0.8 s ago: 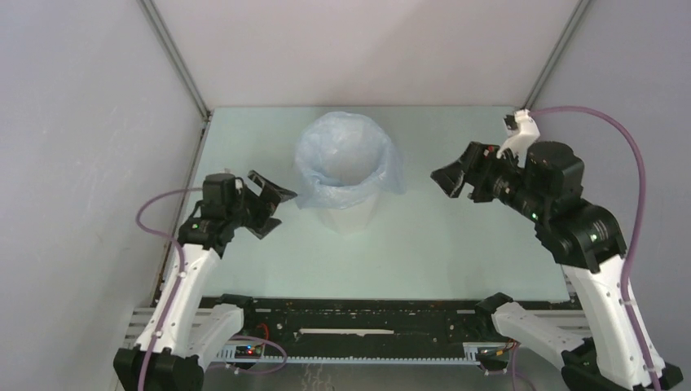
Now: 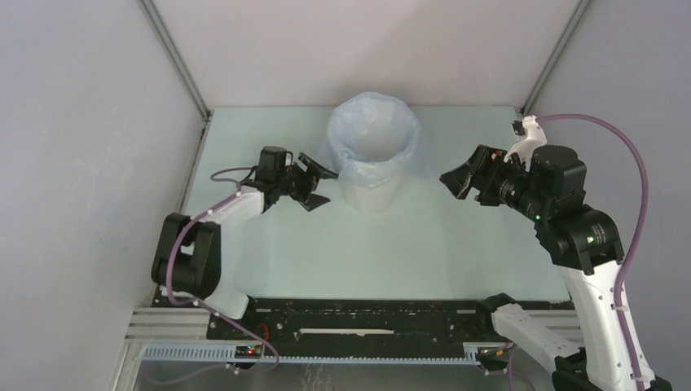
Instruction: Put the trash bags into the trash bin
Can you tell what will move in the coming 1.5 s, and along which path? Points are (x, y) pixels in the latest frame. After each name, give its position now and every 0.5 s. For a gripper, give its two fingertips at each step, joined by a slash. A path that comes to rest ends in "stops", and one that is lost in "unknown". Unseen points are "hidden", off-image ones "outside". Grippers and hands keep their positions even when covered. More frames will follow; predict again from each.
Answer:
white trash bin lined with blue bag: (375, 150) (427, 128) (435, 125) (443, 123)
robot's left gripper: (330, 199)/(339, 177) (385, 168)/(393, 145) (365, 167)/(377, 143) (288, 138)/(305, 128)
robot's right gripper: (444, 176)/(471, 179) (447, 175)/(474, 179) (449, 179)/(479, 184) (470, 182)/(500, 184)

